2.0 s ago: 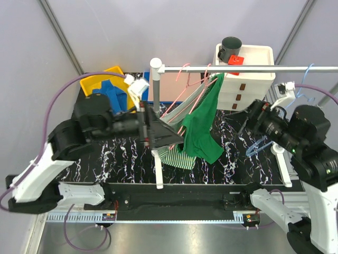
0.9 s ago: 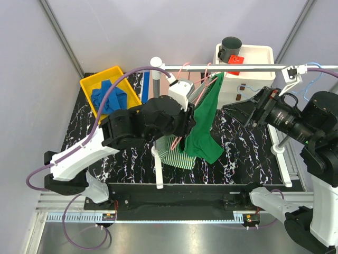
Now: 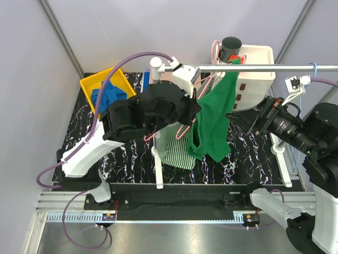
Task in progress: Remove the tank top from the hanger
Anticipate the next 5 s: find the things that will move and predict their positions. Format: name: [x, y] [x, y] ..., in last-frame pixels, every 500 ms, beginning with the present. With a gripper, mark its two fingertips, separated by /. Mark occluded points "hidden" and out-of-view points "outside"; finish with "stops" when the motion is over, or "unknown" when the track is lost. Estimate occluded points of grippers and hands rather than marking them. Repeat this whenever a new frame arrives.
green tank top: [213, 117] [208, 124] [205, 146] [210, 147] [212, 150] [212, 152] [212, 153] [211, 154] [208, 157] [202, 158] [196, 163]
pink wire hanger: [210, 88] [209, 94] [201, 134] [209, 136] [212, 139] [212, 142] [213, 144] [216, 149] [224, 147] [224, 137] [218, 125]
blue wire hanger: [301, 108] [288, 103] [290, 107] [295, 99] [292, 102] [292, 100] [293, 102] [289, 106] [291, 103] [294, 103] [290, 100]
robot's left gripper: [200, 106]/[200, 106] [201, 111]/[202, 111] [189, 143]/[189, 144] [197, 147]/[197, 147] [201, 148]/[201, 148] [203, 142]/[206, 144] [206, 141]/[206, 141] [202, 134]/[202, 134] [190, 132]/[190, 132] [177, 133]/[177, 133] [179, 141]/[179, 141]
robot's right gripper: [226, 112]/[238, 112] [226, 117]/[238, 118] [222, 123]/[235, 123] [215, 114]/[228, 114] [216, 117]/[221, 117] [220, 122]/[221, 122] [222, 124]/[223, 124] [224, 133]/[224, 133] [237, 128]/[237, 128] [241, 123]/[241, 124] [230, 113]/[230, 113]

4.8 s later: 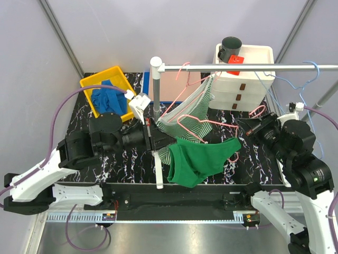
green tank top: [200, 160] [190, 165] [173, 166] [163, 164] [149, 143] [115, 93] [95, 62] [98, 68] [103, 80] [109, 92] [110, 95]
pink wire hanger: [223, 132] [217, 120] [226, 117] [231, 117] [231, 123] [229, 131] [225, 129] [224, 127] [223, 129] [222, 132] [221, 137]
blue wire hanger: [293, 102] [289, 100] [292, 101] [291, 104] [287, 106] [283, 105] [284, 105] [287, 105] [289, 104] [292, 103] [292, 101]
robot's left gripper: [177, 139]/[177, 139] [188, 141]/[188, 141] [148, 138]/[148, 138] [127, 141]/[127, 141] [114, 96]/[114, 96] [81, 22]/[81, 22] outside [86, 48]/[86, 48] [100, 90]/[107, 81] [88, 77]/[100, 61] [122, 89]/[132, 83]
robot's right gripper: [236, 119]/[236, 120] [227, 104]/[227, 104] [239, 100]/[239, 100] [237, 98]/[237, 98] [238, 100]/[238, 100] [234, 100]/[234, 100] [229, 93]/[229, 93] [228, 92]/[228, 92] [228, 93]/[228, 93] [224, 97]/[224, 97] [221, 108]/[221, 108]

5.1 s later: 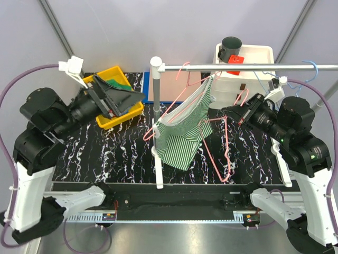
pink wire hanger: [221, 138] [229, 136] [232, 132] [221, 136] [210, 140] [211, 155] [217, 161] [261, 134] [273, 106] [269, 108] [274, 109]
robot's left gripper: [137, 95]/[146, 92] [209, 121]/[227, 140] [207, 134]/[224, 159] [209, 145]/[209, 145] [177, 131]/[177, 131] [165, 155]/[165, 155] [168, 146]/[168, 147] [132, 108]/[144, 114] [137, 110]/[153, 113] [144, 109]/[162, 114] [152, 108]/[173, 115]
robot's right gripper: [222, 109]/[222, 109] [234, 118]/[234, 118] [237, 120]/[237, 120] [235, 120]/[235, 120] [229, 130]/[240, 134] [232, 173]/[235, 160] [236, 183]/[236, 183] [264, 167]/[264, 167] [272, 124]/[272, 124] [262, 126]/[262, 126] [265, 121]/[284, 131]

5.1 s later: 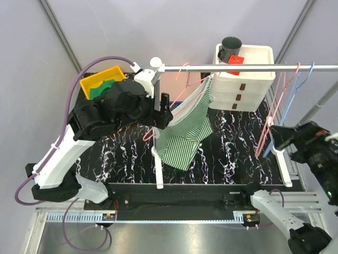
green and white striped tank top: [185, 129] [185, 129] [182, 127] [183, 132] [186, 139] [180, 150] [182, 160] [186, 161] [191, 157] [197, 149] [203, 150]
pink wire hanger: [275, 109] [271, 104] [271, 102] [274, 99] [277, 95] [280, 97] [277, 104] [279, 107] [277, 101] [276, 97] [279, 101]
pink wire hanger: [183, 101] [183, 99] [177, 93] [181, 97] [185, 106] [180, 120] [188, 135] [197, 134] [206, 126] [214, 119] [219, 122]
blue wire hanger: [288, 107] [282, 102] [286, 104] [290, 102] [293, 99] [292, 99] [291, 104] [289, 106] [291, 101] [291, 97] [293, 100]
robot's left gripper: [152, 109]/[173, 116] [157, 114]/[170, 119] [167, 119]/[168, 119] [179, 106]/[180, 106] [179, 121]/[179, 121] [161, 138]/[161, 139] [167, 149]/[167, 149] [172, 145]/[172, 145] [170, 121]/[174, 126] [149, 99]/[160, 110] [171, 116]/[184, 123]
robot's right gripper: [272, 124]/[291, 133] [252, 139]/[263, 128] [212, 125]/[221, 122] [213, 128]/[223, 124] [213, 128]/[224, 125] [209, 125]/[222, 120] [213, 137]/[225, 126] [213, 140]/[221, 133] [219, 137]/[219, 137] [227, 131]/[227, 131] [232, 139]/[232, 139]

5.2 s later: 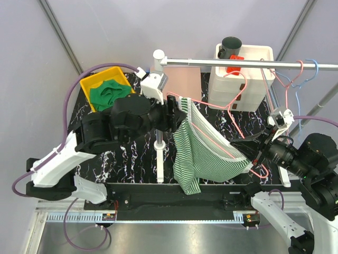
green and white striped tank top: [206, 150] [206, 150] [205, 152] [203, 152] [196, 150] [194, 151] [198, 153] [206, 156] [213, 155] [212, 152] [207, 153]
pink wire hanger: [279, 103] [277, 106] [275, 107] [275, 106] [276, 107] [278, 106] [279, 103] [279, 99] [278, 97] stops
pink wire hanger: [220, 123] [220, 124] [220, 128] [221, 133] [220, 137] [223, 140] [230, 137] [244, 128] [253, 112] [251, 103] [247, 102]
blue wire hanger: [293, 102] [291, 105] [287, 105] [286, 104] [289, 106] [292, 105] [293, 103] [294, 100] [293, 98] stops
robot's left gripper: [174, 110]/[187, 114] [177, 105]/[194, 109] [181, 105]/[186, 106] [175, 103]/[175, 103] [160, 99]/[160, 99] [158, 98]/[158, 98] [162, 103]/[162, 103] [171, 109]/[171, 109] [185, 119]/[185, 119] [183, 122]/[183, 122] [176, 120]/[176, 120]
robot's right gripper: [231, 140]/[231, 139] [231, 141]/[231, 140] [232, 148]/[232, 148] [231, 154]/[231, 154] [231, 160]/[231, 160] [234, 163]/[234, 163] [239, 161]/[239, 160] [247, 156]/[247, 155] [249, 126]/[249, 126] [249, 122]/[249, 122] [244, 120]/[246, 121]

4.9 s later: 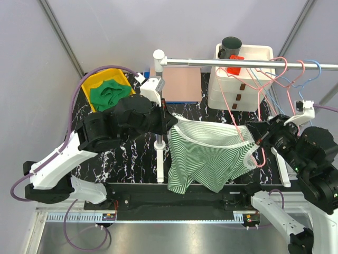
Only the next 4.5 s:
green and white striped tank top: [209, 151] [201, 157] [193, 161] [171, 152] [136, 138] [119, 147] [122, 151] [122, 152] stops
pink wire hanger: [278, 96] [280, 99] [280, 104] [274, 105] [274, 104] [277, 106] [279, 105] [280, 100] [279, 96] [279, 96]
pink wire hanger: [250, 103] [243, 100] [247, 98] [244, 100] [243, 102] [247, 104] [247, 106] [251, 103] [250, 99] [245, 96]
blue wire hanger: [293, 97] [294, 99] [294, 103] [289, 105] [288, 104] [291, 105] [294, 103] [295, 100] stops
robot's left gripper: [177, 119]/[177, 119] [168, 126]/[168, 126] [156, 134]/[156, 134] [141, 133]/[141, 133] [94, 79]/[94, 79] [122, 120]/[122, 120] [114, 143]/[115, 140] [110, 160]/[119, 144] [113, 161]/[122, 145] [117, 154]/[118, 152]
robot's right gripper: [247, 121]/[247, 121] [240, 124]/[254, 128] [250, 125]/[267, 127] [250, 125]/[267, 123] [251, 125]/[268, 123] [250, 130]/[266, 128] [249, 132]/[263, 131] [241, 131]/[256, 130] stops

